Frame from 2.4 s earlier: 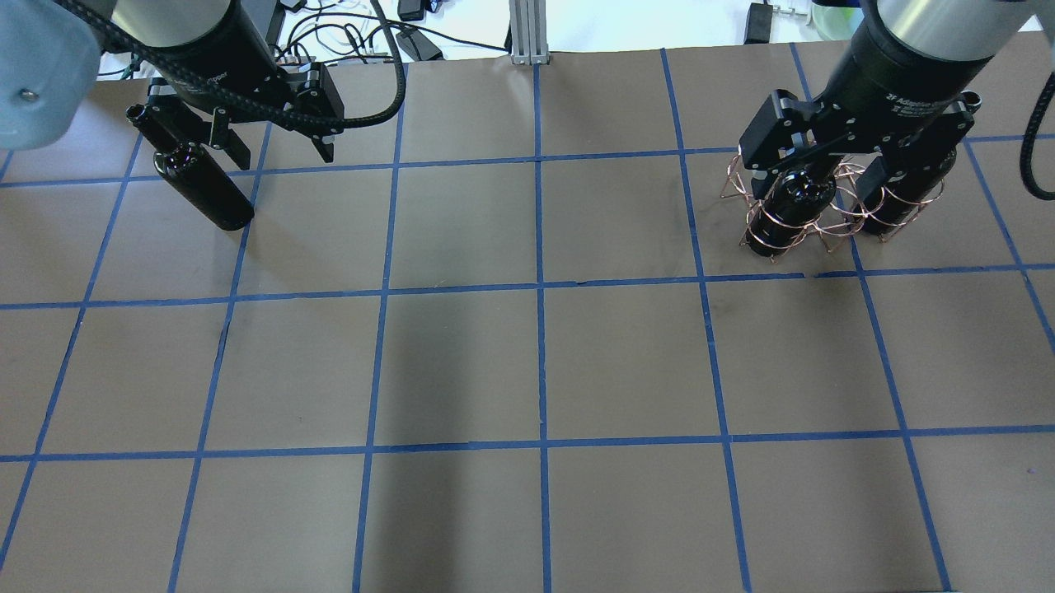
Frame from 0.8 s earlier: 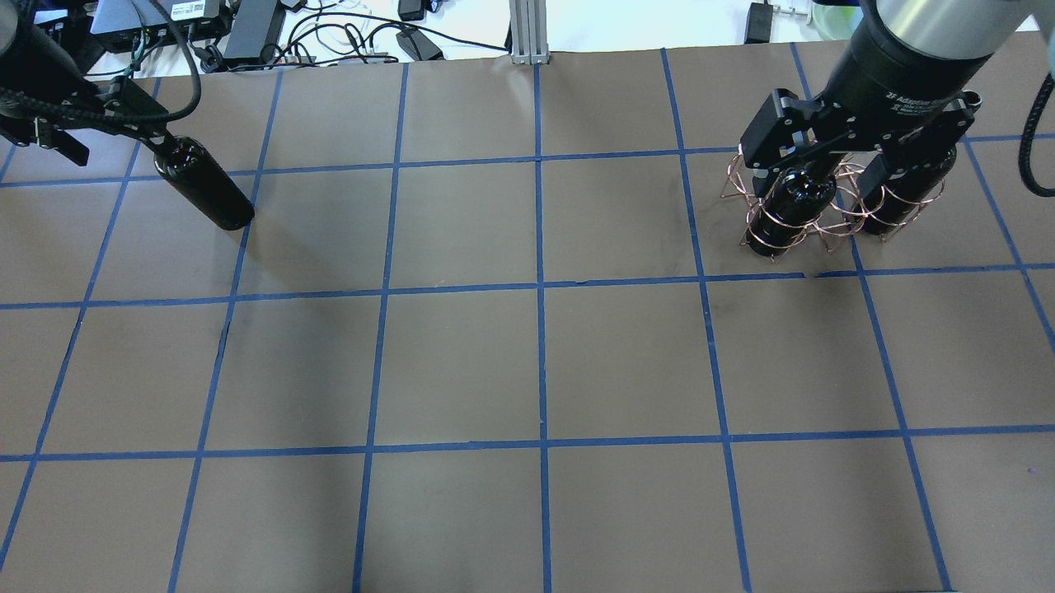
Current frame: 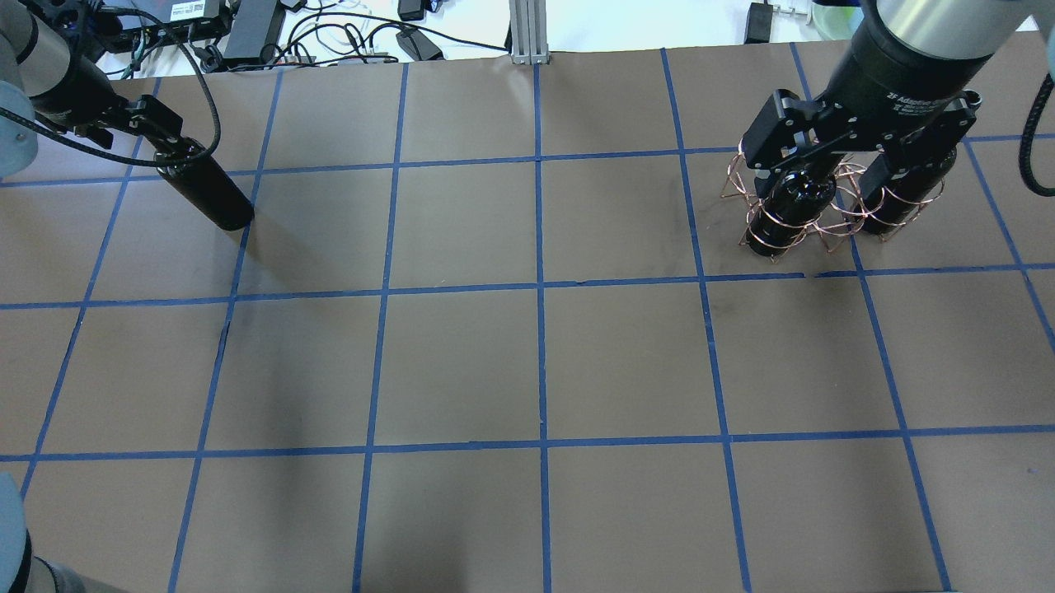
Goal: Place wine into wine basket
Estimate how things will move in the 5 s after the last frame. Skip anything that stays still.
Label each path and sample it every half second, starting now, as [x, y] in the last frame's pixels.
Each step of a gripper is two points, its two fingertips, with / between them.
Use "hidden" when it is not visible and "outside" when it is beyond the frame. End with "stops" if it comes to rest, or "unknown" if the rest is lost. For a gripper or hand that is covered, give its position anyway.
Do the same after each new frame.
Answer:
dark wine bottle: [200, 176] [200, 176] [200, 176] [200, 176] [200, 176] [200, 176] [200, 176] [201, 176] [231, 172] [345, 193] [454, 258]
robot's left gripper: [112, 142]/[177, 145] [114, 115]/[178, 121] [128, 112]/[187, 117] [134, 120]/[191, 124] [127, 122]/[184, 125] [138, 129]/[181, 130] [148, 135]/[179, 135] [154, 138]/[176, 138] [174, 128]/[196, 127] [308, 154]/[331, 150] [447, 232]/[473, 234]

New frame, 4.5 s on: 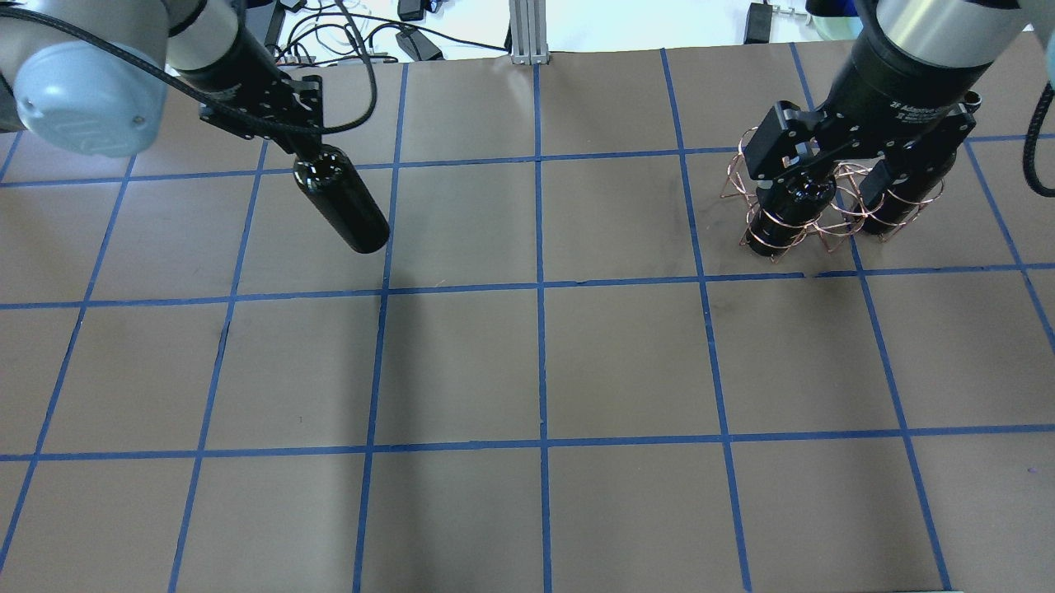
dark wine bottle: [336, 188] [445, 253] [517, 298] [513, 303] [510, 307] [512, 303] [511, 303] [509, 308] [500, 307] stops
robot's left gripper: [294, 147]/[317, 143] [437, 227]/[462, 228] [502, 265]/[526, 270] [499, 267]/[524, 271] [489, 274]/[514, 278] [491, 270]/[515, 273] [491, 266]/[516, 269] [490, 272]/[514, 275] [480, 271]/[507, 275] [475, 264]/[508, 269] [430, 229]/[475, 232]
robot's right gripper: [765, 199]/[861, 196] [764, 201]/[861, 198] [764, 205]/[860, 202] [764, 205]/[860, 202] [765, 205]/[861, 201] [762, 206]/[857, 202] [762, 207]/[856, 202] [763, 200]/[857, 195] [762, 173]/[855, 168] [762, 175]/[856, 170] [764, 188]/[859, 184]

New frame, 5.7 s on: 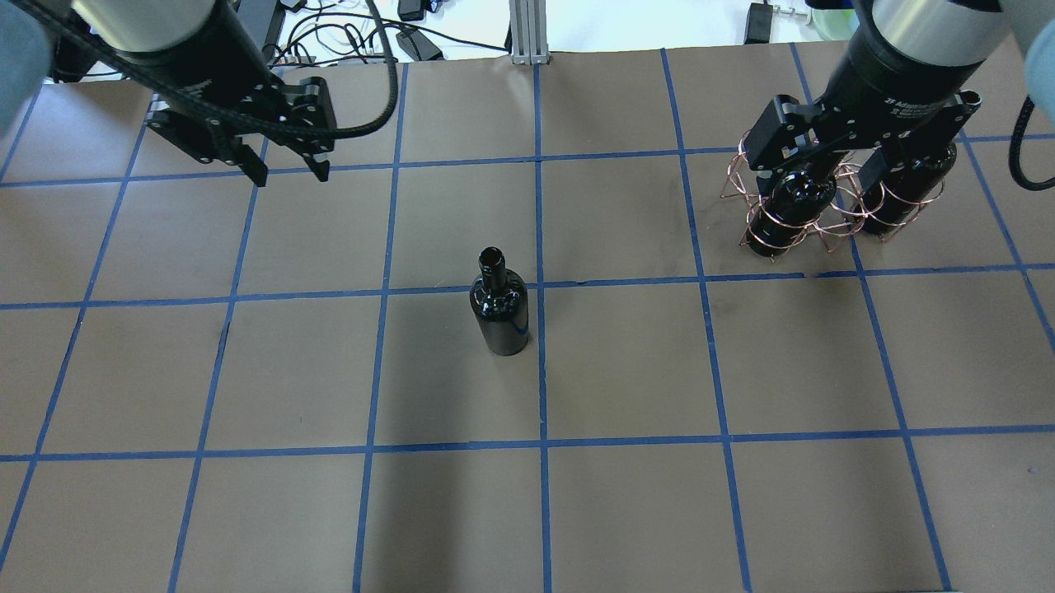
robot's left gripper: [269, 179]/[326, 174] [192, 172]/[250, 162] [190, 191]/[245, 181] [169, 197]/[226, 194] stops
robot's right gripper: [766, 187]/[860, 182] [749, 186]/[847, 186] [607, 207]/[700, 204] [472, 217]/[557, 215] [461, 239]/[540, 235] [460, 260]/[531, 258] [462, 263]/[529, 262] [465, 263]/[529, 262] [469, 265]/[528, 264] [473, 267]/[526, 266] [472, 276]/[521, 276]

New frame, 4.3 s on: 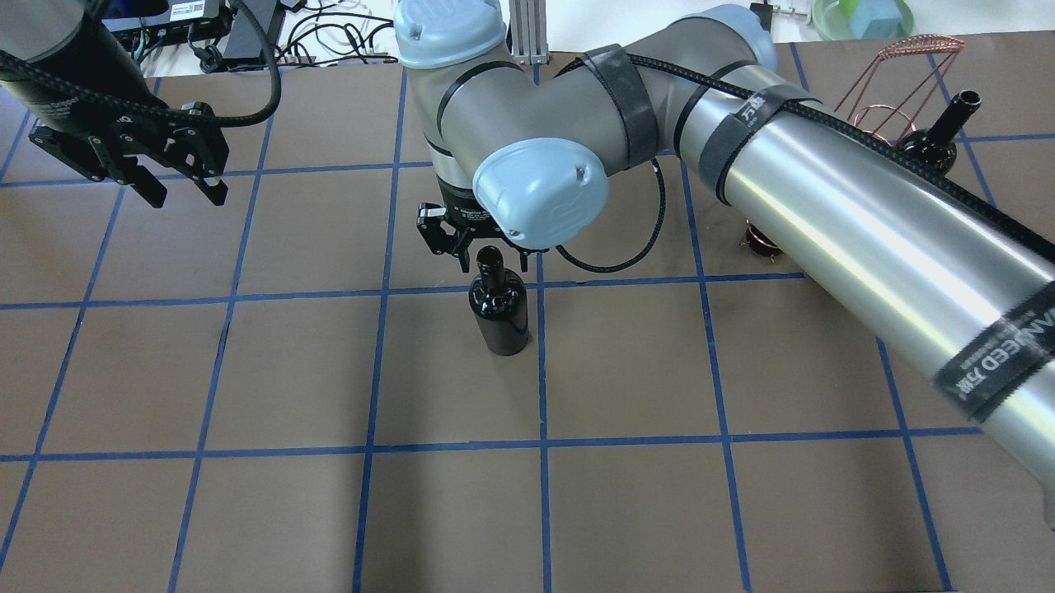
dark wine bottle: [499, 306] [499, 306] [497, 306] [501, 303] [550, 282] [665, 252] [796, 224] [911, 205] [963, 190] [937, 170] [918, 154]
robot's right gripper: [471, 265]/[526, 265] [472, 273]/[523, 273] [478, 277]/[513, 278] [487, 274]/[512, 274] [529, 253]/[556, 251] [653, 210]/[683, 206] [804, 184]/[836, 175] [958, 159]/[989, 146] [1007, 142]/[1036, 129] [978, 120]/[1003, 106] [953, 108]/[978, 95]

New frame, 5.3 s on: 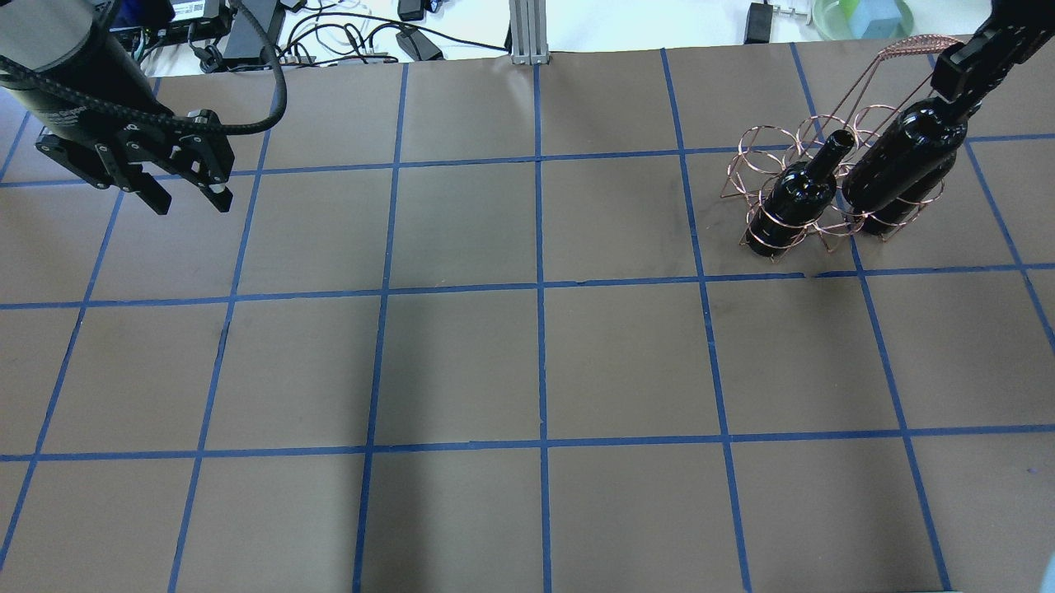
dark wine bottle: [910, 147] [898, 147] [889, 150] [884, 159] [878, 164] [871, 170] [865, 173] [860, 176] stops
robot's left gripper: [170, 208]/[227, 205] [171, 208]/[228, 205] [175, 210]/[232, 206] [211, 201]/[276, 195] [215, 176]/[285, 171] [209, 167]/[288, 162] [207, 167]/[288, 162] [207, 167]/[289, 162] stops
robot's right gripper: [947, 106]/[971, 94] [929, 105]/[952, 92] [921, 109]/[944, 96] [916, 119]/[937, 106] [909, 125]/[929, 113] [900, 130]/[919, 118] [891, 133]/[910, 121] [884, 137]/[903, 125] [877, 142]/[895, 131] [876, 145]/[903, 129] [902, 125]/[963, 88]

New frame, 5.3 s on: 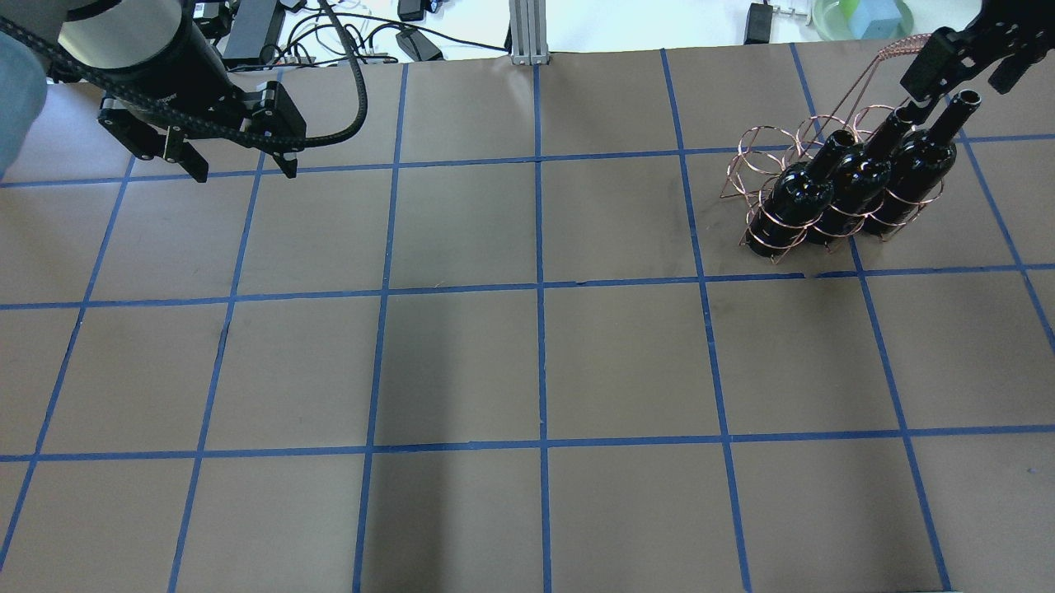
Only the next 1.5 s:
robot's right gripper: [921, 113]/[1001, 84] [902, 101]/[1003, 104] [820, 126]/[924, 135] [784, 158]/[884, 165]

